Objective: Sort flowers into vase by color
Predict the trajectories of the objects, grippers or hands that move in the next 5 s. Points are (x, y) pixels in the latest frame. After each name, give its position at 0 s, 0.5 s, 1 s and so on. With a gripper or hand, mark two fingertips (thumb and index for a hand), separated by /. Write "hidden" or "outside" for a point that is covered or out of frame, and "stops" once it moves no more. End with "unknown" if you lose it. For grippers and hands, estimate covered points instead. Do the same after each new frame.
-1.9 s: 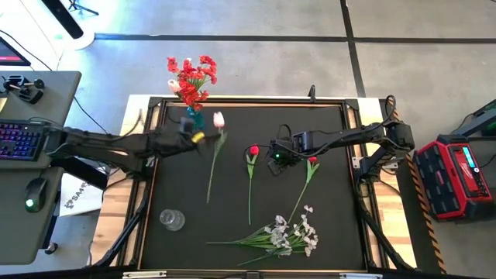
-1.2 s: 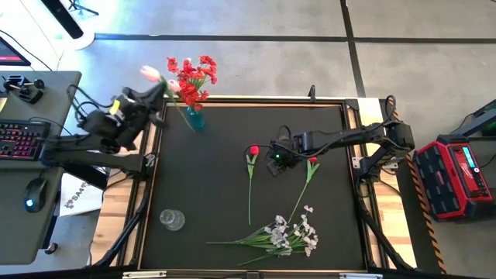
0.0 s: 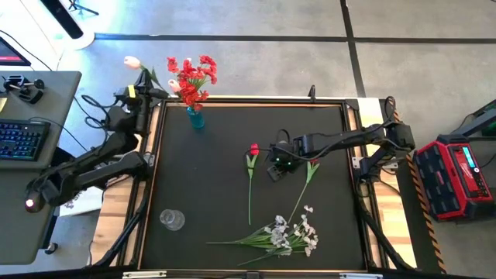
pale pink tulip: (147, 75) (150, 71) (147, 68) (156, 68) (163, 68) (166, 66) (169, 67) (176, 74) (182, 80) (183, 88) (184, 89)
left gripper: (144, 69)/(147, 71) (146, 66)/(150, 67) (145, 64)/(148, 66) (154, 63)/(157, 65) (161, 62)/(164, 64) (162, 60)/(165, 62) (165, 60)/(168, 62) (173, 67)/(176, 69) (178, 74)/(181, 76) (178, 81)/(181, 84) (178, 85)/(182, 89)

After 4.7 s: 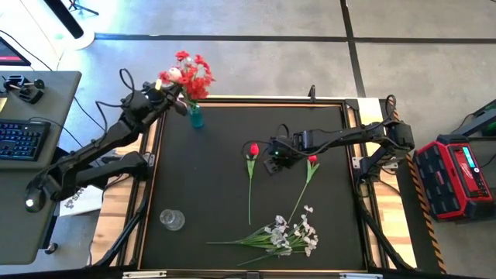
left gripper: (178, 84)/(181, 87) (177, 86)/(183, 91) (177, 88)/(184, 95) (174, 92)/(184, 99) (177, 110)/(182, 115) (185, 129)/(186, 133) (191, 139)/(191, 143) (199, 146)/(199, 148) (208, 157)/(208, 160) (212, 169)/(212, 171) (214, 176)/(214, 178)
right gripper: (263, 158)/(265, 163) (263, 158)/(265, 163) (263, 158)/(264, 163) (263, 158)/(264, 163) (261, 157)/(262, 161) (253, 158)/(254, 163) (247, 166)/(249, 171) (245, 171)/(247, 176) (251, 180)/(252, 185) (254, 190)/(256, 195) (253, 197)/(255, 201)

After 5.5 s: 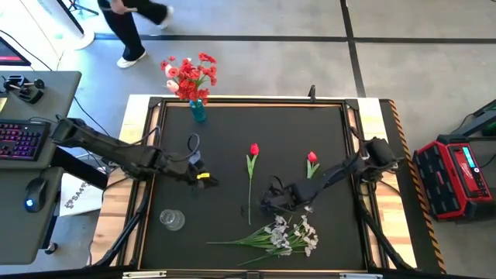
large white flower bunch: (275, 236) (275, 236) (275, 236) (275, 236) (275, 232) (274, 213) (274, 194) (275, 175) (279, 156) (279, 147) (277, 148)
small white flower sprig: (285, 249) (285, 249) (285, 249) (285, 249) (286, 245) (288, 228) (290, 211) (292, 202) (294, 198) stops
left gripper: (219, 181)/(218, 184) (227, 199)/(225, 205) (236, 216)/(232, 225) (244, 233)/(237, 241) (248, 236)/(244, 245) (250, 221)/(247, 227) (252, 205)/(250, 210) (253, 188)/(251, 191) (253, 169)/(252, 172) (252, 162)/(251, 165) (251, 164)/(250, 167)
right gripper: (261, 201)/(263, 206) (261, 201)/(263, 206) (261, 199)/(263, 204) (261, 195)/(263, 199) (264, 195)/(265, 200) (272, 198)/(274, 204) (281, 202)/(283, 208) (278, 199)/(281, 207) (268, 193)/(271, 204) (261, 178)/(265, 189) (263, 171)/(269, 181)
human hand: (126, 9)/(122, 13) (78, 21)/(74, 26) (36, 32)/(32, 37) (27, 37)/(22, 42) (43, 34)/(39, 41) outside outside outside outside outside outside

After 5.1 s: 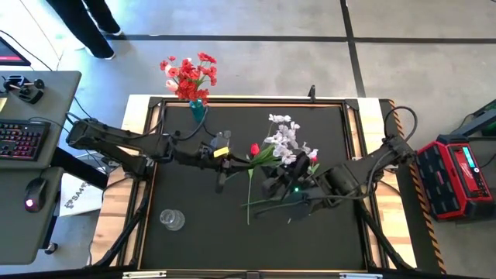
large white flower bunch: (277, 148) (260, 147) (250, 148) (240, 149) (230, 148) (184, 167) (166, 182) (164, 183) (167, 184) (174, 190) (175, 202)
left gripper: (251, 164)/(250, 167) (250, 170)/(250, 173) (252, 168)/(251, 172) (253, 167)/(252, 170) (242, 163)/(241, 166) (187, 179)/(185, 182) (168, 192)/(165, 195) (166, 193)/(164, 196) (167, 195)/(164, 198) (169, 195)/(164, 203) (167, 192)/(159, 204)
right gripper: (263, 170)/(270, 180) (263, 167)/(270, 174) (260, 162)/(266, 170) (258, 158)/(264, 167) (269, 163)/(272, 171) (271, 167)/(274, 175) (268, 172)/(270, 179) (265, 173)/(267, 181) (256, 176)/(259, 184) (245, 180)/(247, 190) (243, 178)/(245, 188)

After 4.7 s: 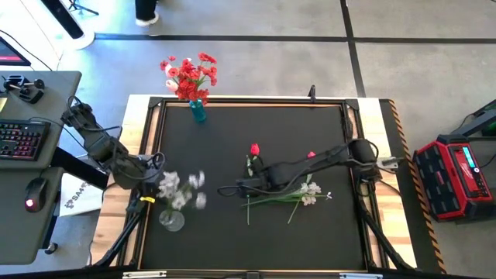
large white flower bunch: (177, 195) (173, 207) stops
red tulip: (251, 173) (251, 173) (238, 172) (226, 172) (192, 155) (176, 154) (173, 157) (172, 158) (164, 164) (159, 177) (150, 171)
left gripper: (171, 194)/(163, 205) (164, 191)/(156, 203) (164, 184)/(156, 196) (164, 177)/(156, 190) (172, 159)/(169, 169) (174, 153)/(171, 168) (175, 158)/(172, 173) (176, 163)/(174, 169) (166, 167)/(164, 171) (157, 181)/(154, 184) (152, 179)/(150, 182)
right gripper: (240, 181)/(243, 191) (245, 175)/(247, 186) (236, 177)/(238, 184) (228, 178)/(229, 181) (199, 162)/(200, 165) (184, 161)/(185, 164) (181, 165)/(182, 168) (181, 164)/(182, 168) (199, 157)/(201, 169) (212, 155)/(213, 167) (212, 155)/(213, 167)

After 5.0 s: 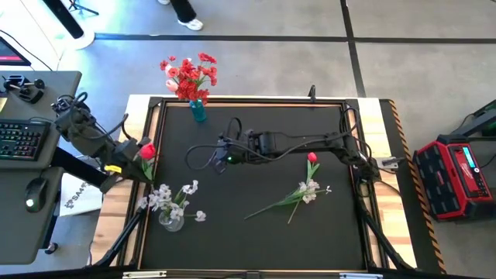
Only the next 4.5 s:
large white flower bunch: (171, 204) (171, 207) (170, 214) stops
red tulip: (150, 171) (156, 184) (163, 193) (164, 199) (156, 193) (157, 193) (159, 197) stops
left gripper: (152, 179)/(150, 182) (157, 189)/(154, 192) (160, 195)/(158, 198) (160, 197)/(158, 200) (150, 191)/(148, 195) (155, 191)/(149, 197) (154, 173)/(145, 185) (155, 148)/(149, 161) (175, 150)/(172, 164) (195, 153)/(195, 167)
right gripper: (212, 155)/(213, 167) (212, 155)/(213, 167) (212, 156)/(214, 168) (218, 162)/(220, 174) (235, 174)/(238, 185) (236, 178)/(239, 189) (237, 182)/(241, 193) (242, 191)/(246, 201) (250, 198)/(254, 208) (258, 206)/(263, 215)

